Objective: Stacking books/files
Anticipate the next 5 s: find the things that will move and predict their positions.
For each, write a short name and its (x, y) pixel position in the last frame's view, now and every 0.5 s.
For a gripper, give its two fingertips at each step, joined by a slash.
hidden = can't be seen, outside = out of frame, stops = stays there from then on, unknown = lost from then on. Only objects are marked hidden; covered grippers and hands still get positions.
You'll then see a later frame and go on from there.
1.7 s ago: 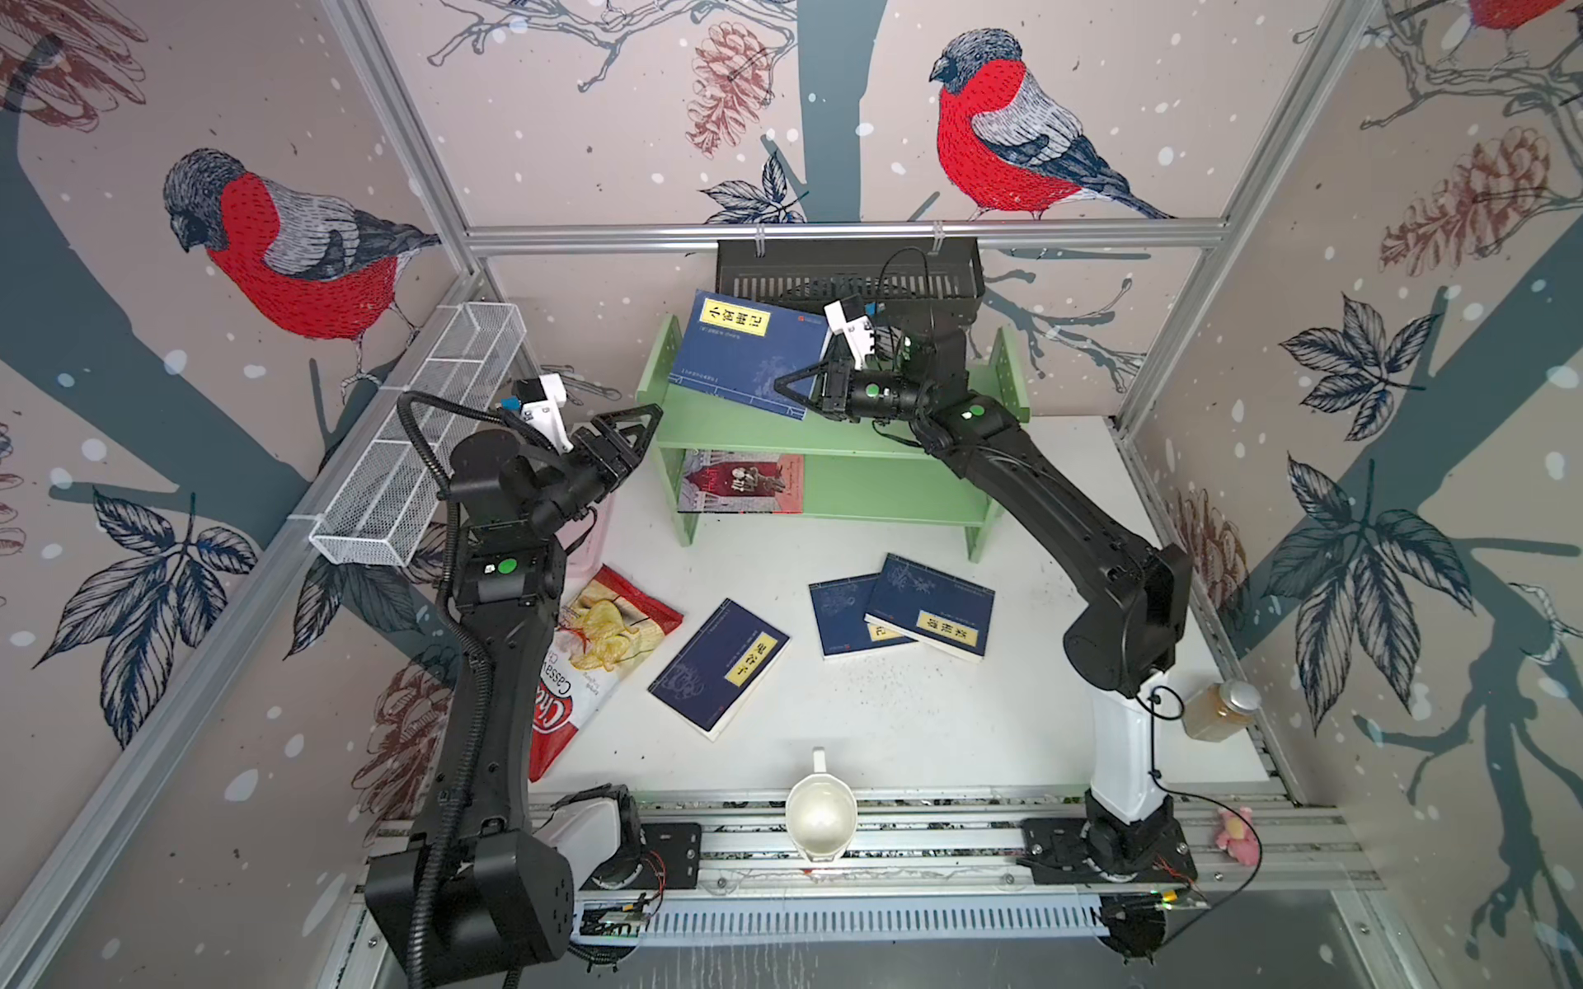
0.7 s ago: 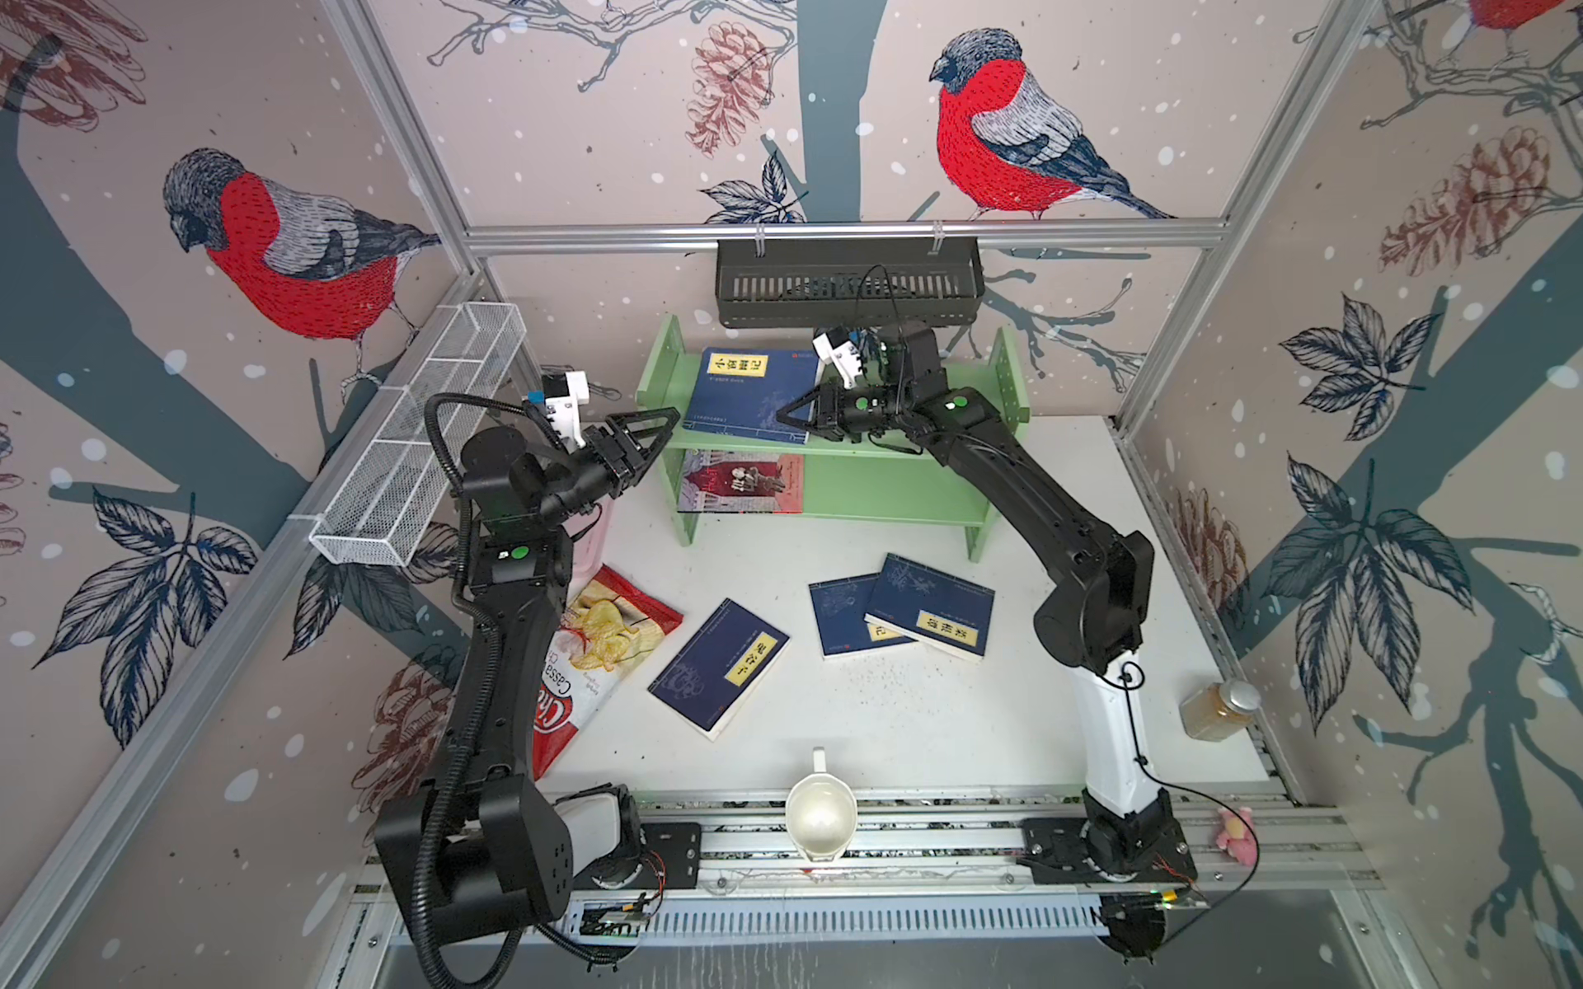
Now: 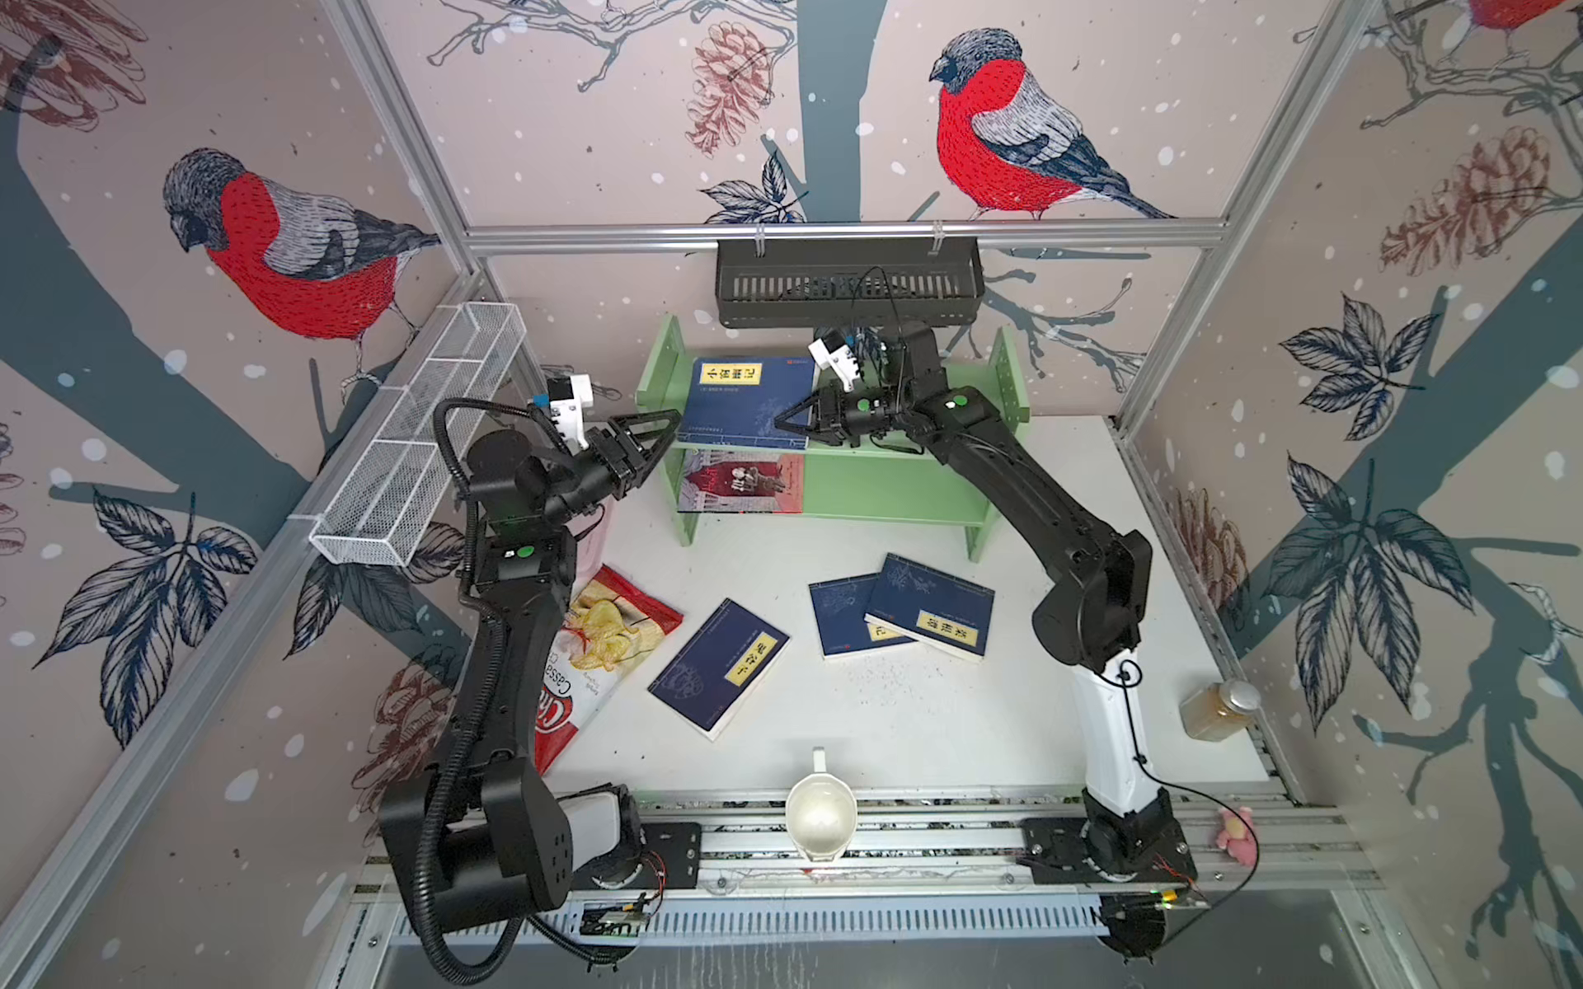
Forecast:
robot's left gripper: (672, 431)/(678, 415) (672, 431)/(678, 415) (672, 431)/(677, 415) (672, 430)/(677, 414) (668, 426)/(675, 411) (661, 423)/(668, 408) (660, 423)/(668, 408) (657, 425)/(666, 410) (641, 446)/(661, 437) (700, 557)/(726, 564) (771, 550)/(794, 558)
robot's right gripper: (775, 422)/(777, 424) (773, 420)/(778, 424) (783, 408)/(798, 418) (802, 405)/(824, 412) (789, 408)/(805, 413) (784, 404)/(801, 408) (775, 406)/(791, 410) (787, 393)/(805, 400) (793, 382)/(809, 388) (827, 511)/(857, 501) (949, 619)/(978, 633)

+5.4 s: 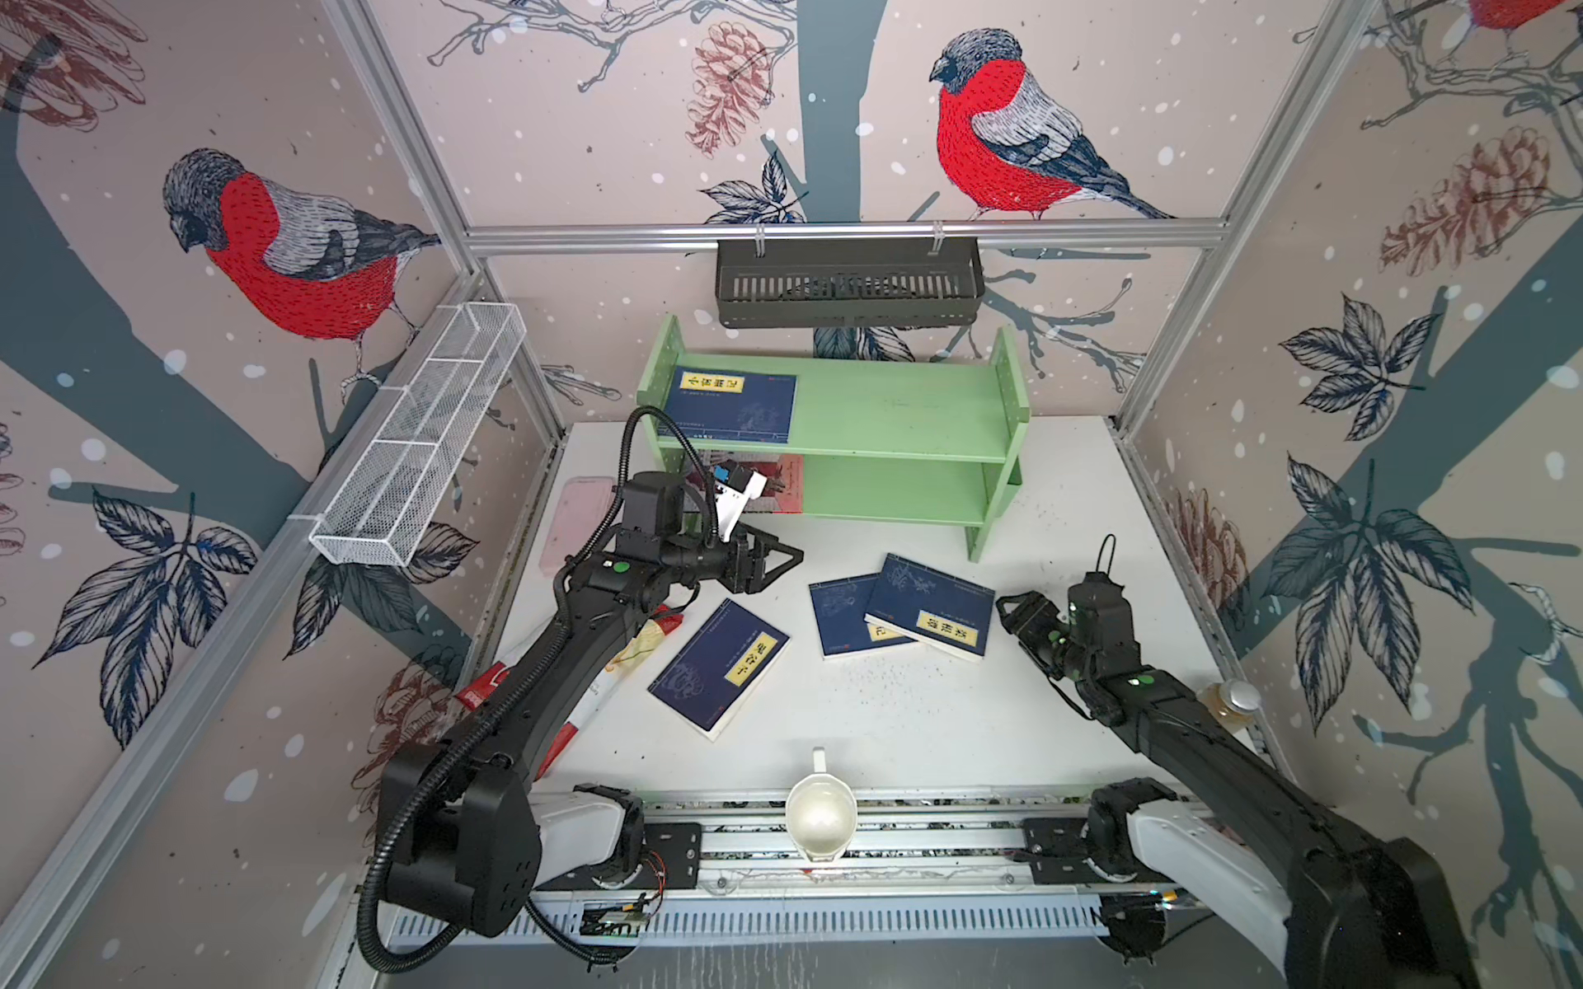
robot's left gripper: (779, 541)/(801, 555) (809, 560)/(832, 576) (839, 586)/(864, 599) (856, 593)/(882, 599) (877, 608)/(897, 613) (883, 647)/(898, 653) (874, 639)/(891, 654) (874, 597)/(894, 617) (885, 589)/(905, 609) (893, 611)/(909, 629) (890, 640)/(903, 657)
robot's right gripper: (1000, 601)/(1022, 627) (987, 599)/(1008, 621) (980, 600)/(999, 616) (974, 605)/(995, 618) (970, 606)/(990, 618) (966, 605)/(990, 617) (984, 586)/(1018, 603) (952, 647)/(984, 667) (953, 652)/(984, 676) (955, 637)/(983, 662) (956, 624)/(988, 646)

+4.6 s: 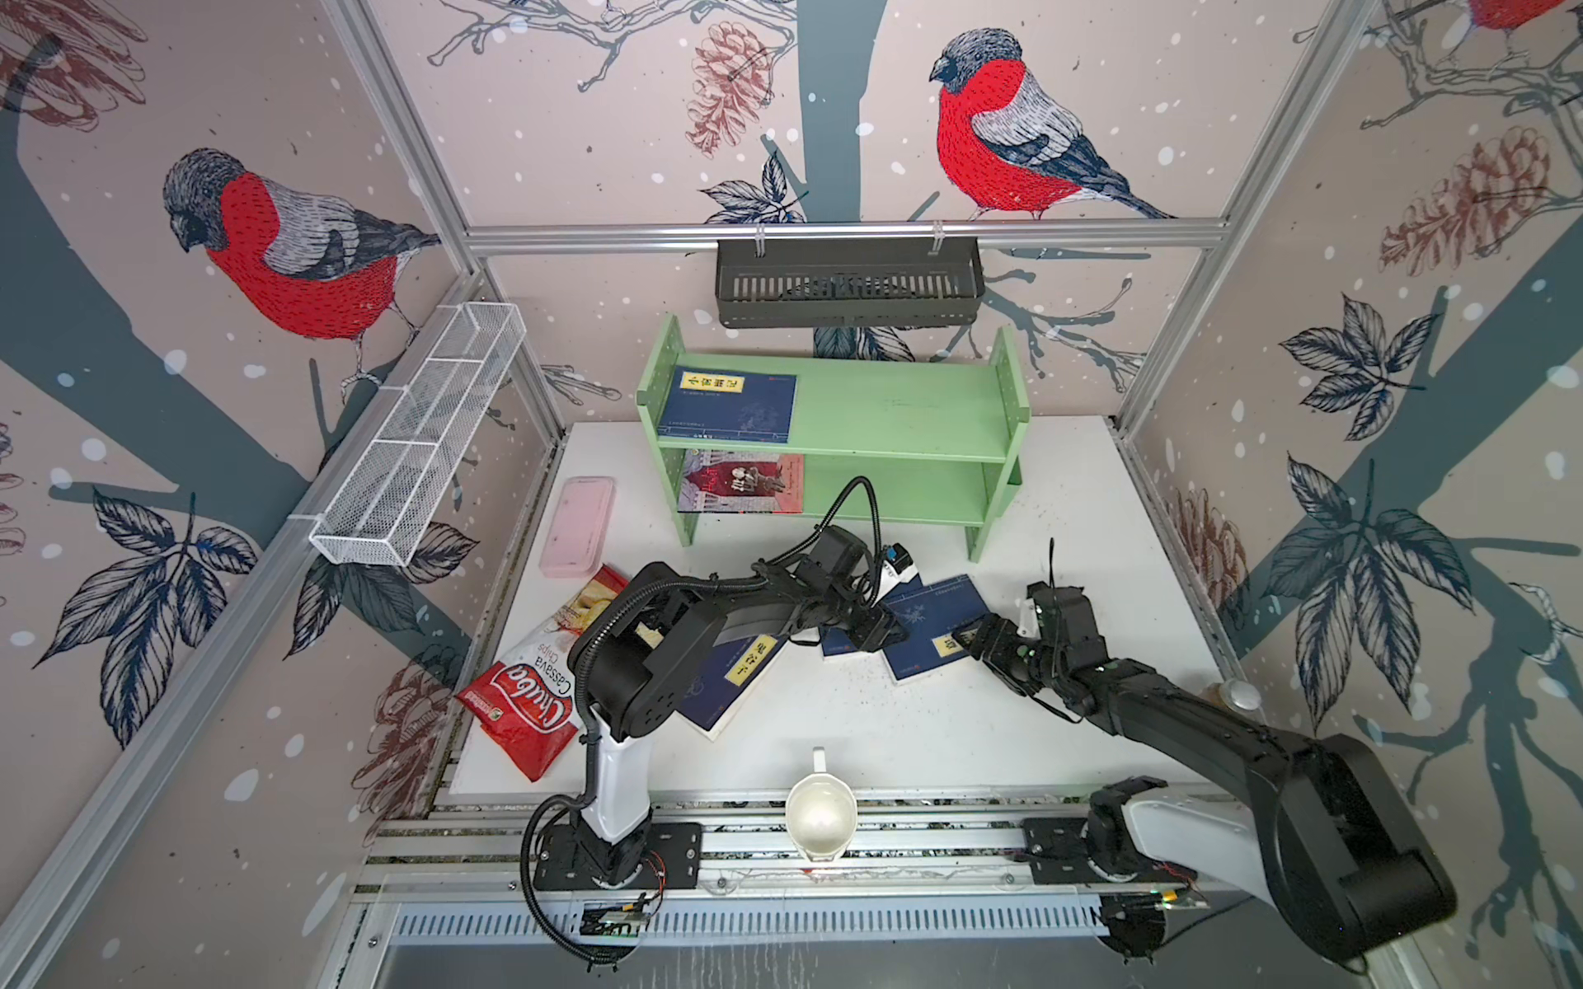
robot's left gripper: (892, 618)/(908, 636) (890, 624)/(905, 645) (886, 600)/(905, 617) (892, 615)/(909, 631) (884, 640)/(902, 656) (894, 627)/(913, 640) (896, 642)/(914, 656) (879, 655)/(900, 664) (899, 661)/(918, 668) stops

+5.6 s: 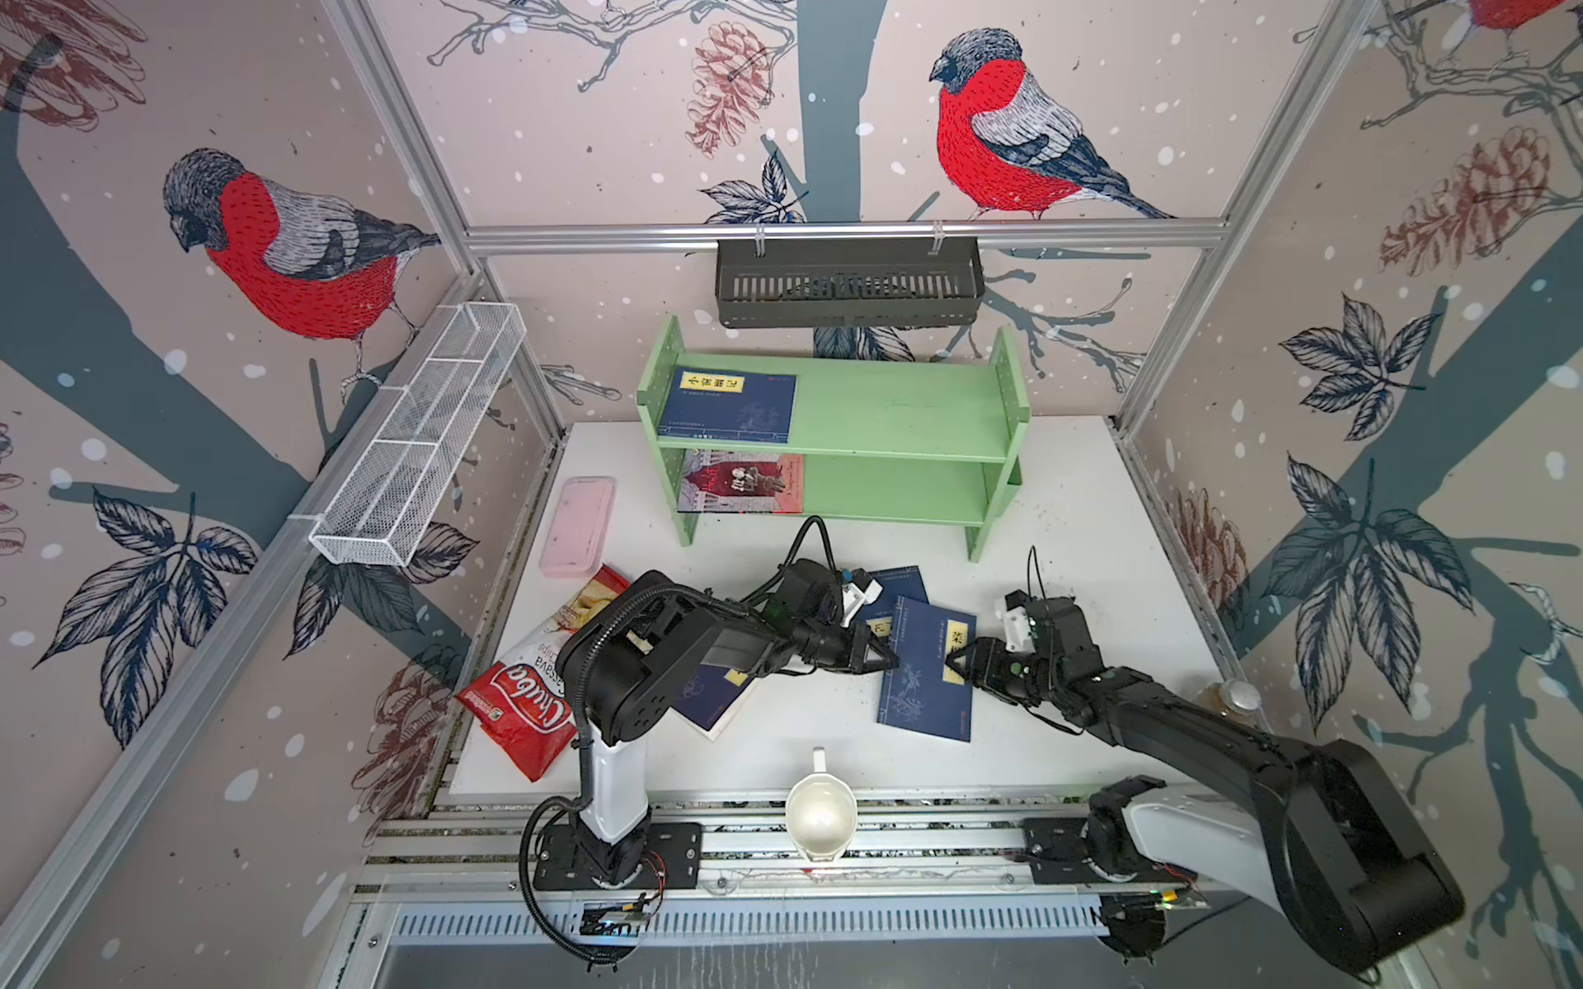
blue book with yellow label: (927, 668) (932, 658) (949, 619) (915, 457) (794, 322) (743, 299) (735, 326) (738, 321) (734, 340) stops
robot's left gripper: (894, 663)/(898, 663) (902, 651)/(904, 651) (915, 612)/(917, 614) (872, 467)/(874, 469) (757, 335)/(758, 334) (708, 333)/(708, 331) (704, 361)/(703, 358) (696, 379)/(694, 371) (681, 387)/(678, 373) stops
robot's right gripper: (947, 660)/(966, 670) (950, 635)/(978, 649) (1012, 559)/(1041, 572) (1020, 477)/(1042, 484) (866, 449)/(891, 445) (806, 435)/(825, 431) (763, 393)/(777, 394) (746, 372)/(748, 373) (767, 379)/(769, 380) (766, 400)/(768, 407) (764, 396)/(765, 398)

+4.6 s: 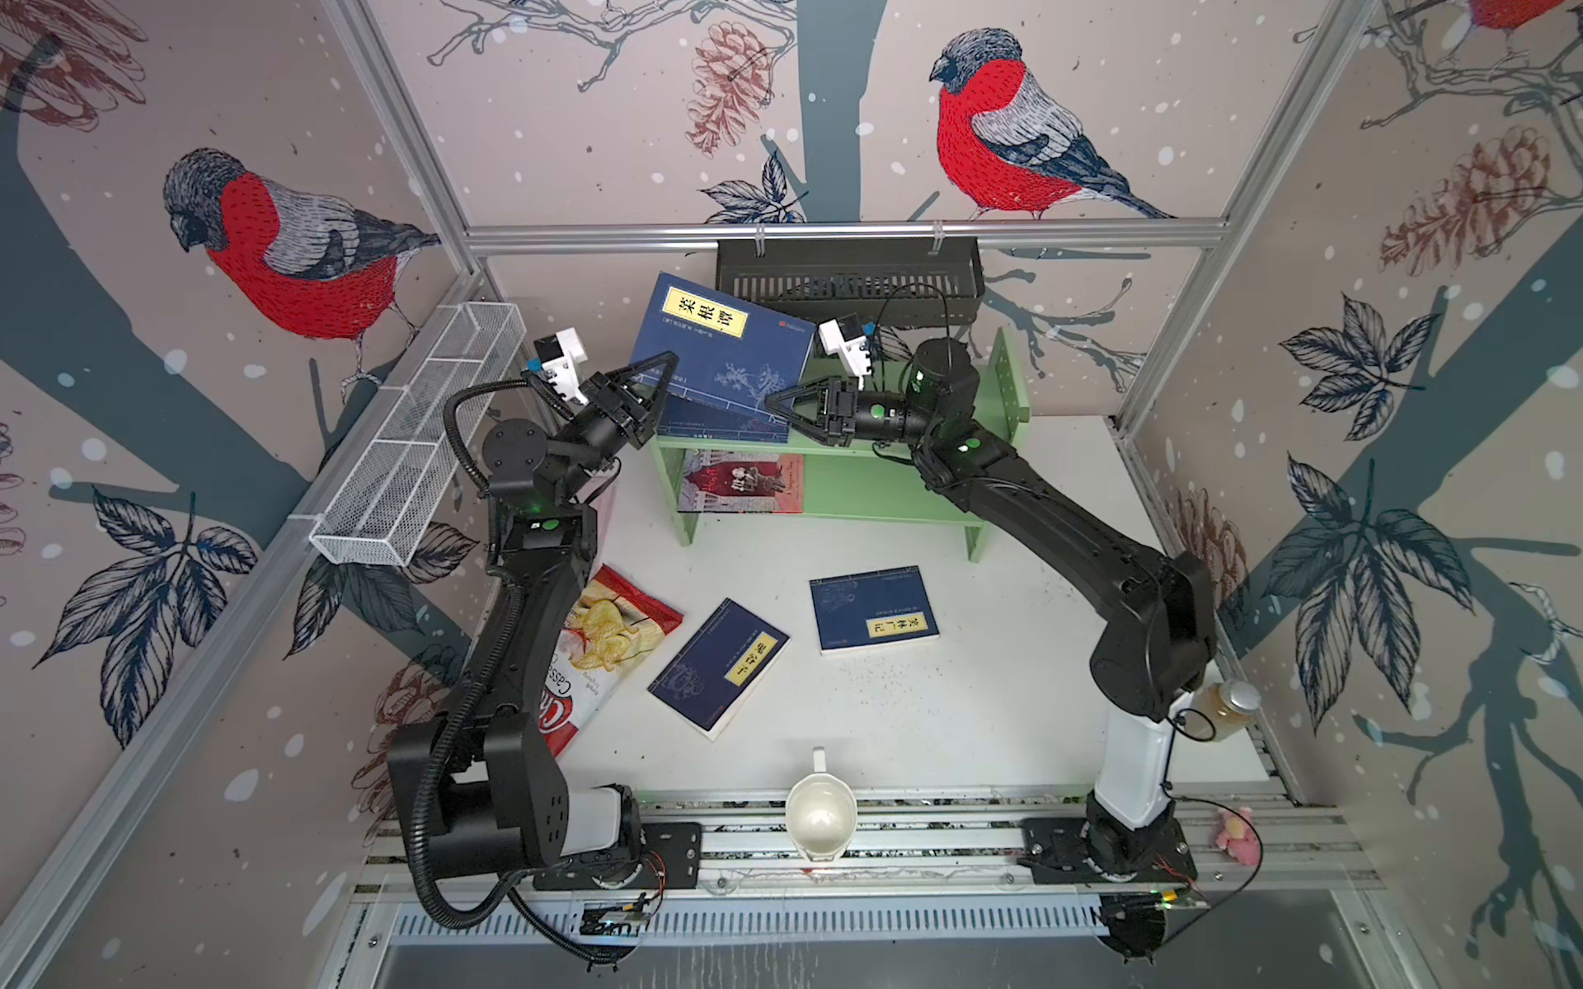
blue book with yellow label: (722, 346) (735, 341) (747, 373) (737, 391) stops
robot's left gripper: (674, 359)/(674, 357) (662, 383)/(662, 349) (634, 382)/(640, 349) (644, 390)/(647, 357) (649, 395)/(649, 361) stops
robot's right gripper: (766, 403)/(768, 410) (773, 387)/(773, 390) (786, 404)/(788, 406) (769, 419)/(771, 421) (766, 424)/(769, 426) (767, 417)/(769, 420) (765, 416)/(769, 421) (765, 408)/(778, 423) (765, 405)/(787, 421) (767, 408)/(800, 418) (770, 423)/(805, 424)

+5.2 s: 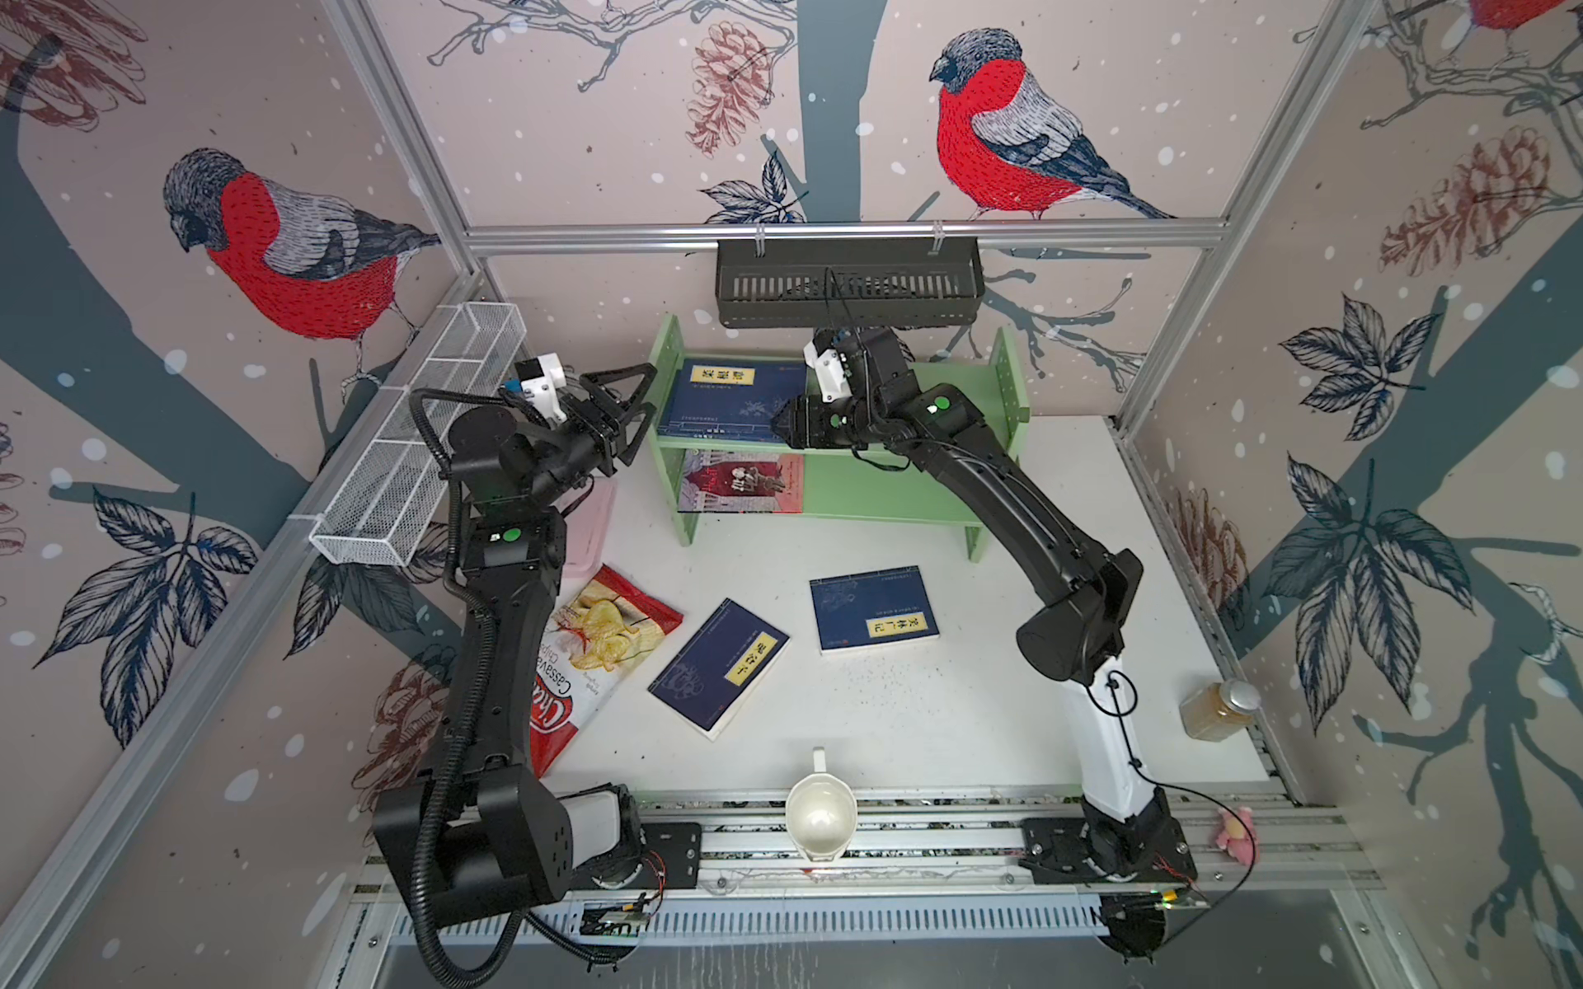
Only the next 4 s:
robot's left gripper: (652, 403)/(651, 369) (651, 404)/(651, 369) (651, 403)/(651, 369) (648, 400)/(655, 369) (681, 497)/(719, 500) (701, 603)/(737, 594) (698, 661)/(737, 640) (700, 635)/(741, 622) (683, 641)/(726, 631)
robot's right gripper: (771, 425)/(804, 425) (765, 432)/(798, 429) (763, 432)/(795, 429) (762, 429)/(799, 425) (805, 445)/(848, 432) (847, 611)/(884, 600) (860, 617)/(897, 621) (861, 628)/(894, 637) (838, 652)/(867, 659)

